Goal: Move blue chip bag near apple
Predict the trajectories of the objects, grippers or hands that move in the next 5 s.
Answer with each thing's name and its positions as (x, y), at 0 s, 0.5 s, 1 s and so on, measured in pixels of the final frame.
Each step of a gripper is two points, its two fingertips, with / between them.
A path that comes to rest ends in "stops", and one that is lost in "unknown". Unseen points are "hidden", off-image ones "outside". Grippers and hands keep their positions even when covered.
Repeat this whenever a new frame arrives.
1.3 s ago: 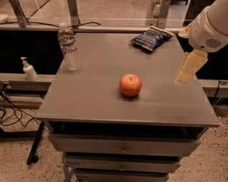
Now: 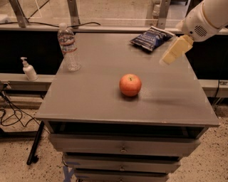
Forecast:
blue chip bag: (152, 39) (152, 39) (152, 39) (152, 39) (152, 39) (152, 39) (152, 39) (151, 38) (149, 38) (147, 37) (147, 39)
robot gripper with yellow fingers: (162, 64)/(177, 27) (149, 61)/(168, 29) (135, 55)/(157, 32) (134, 49)/(156, 32) (133, 43)/(156, 32) (134, 40)/(156, 33) (135, 44)/(157, 36) (137, 46)/(156, 39) (139, 45)/(151, 41) (141, 44)/(147, 42) (143, 44)/(146, 43)

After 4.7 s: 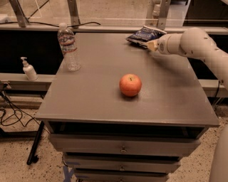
blue chip bag: (146, 37) (147, 40) (148, 47) (149, 57) (151, 65) (154, 69) (156, 71) (156, 71) (155, 71) stops
robot gripper with yellow fingers: (142, 44)/(145, 42) (143, 44)/(146, 43) (143, 53)/(146, 51) (144, 65)/(147, 63) (146, 79)/(149, 77) (151, 84)/(153, 83) (155, 88)/(157, 87) (154, 87)/(156, 86) (154, 89)/(159, 82) (161, 88)/(169, 77) (180, 81)/(186, 72)

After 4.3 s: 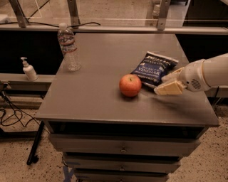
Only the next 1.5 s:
robot gripper with yellow fingers: (155, 91)/(163, 79) (174, 83)/(181, 73) (192, 76)/(198, 68) (204, 71)/(210, 64)

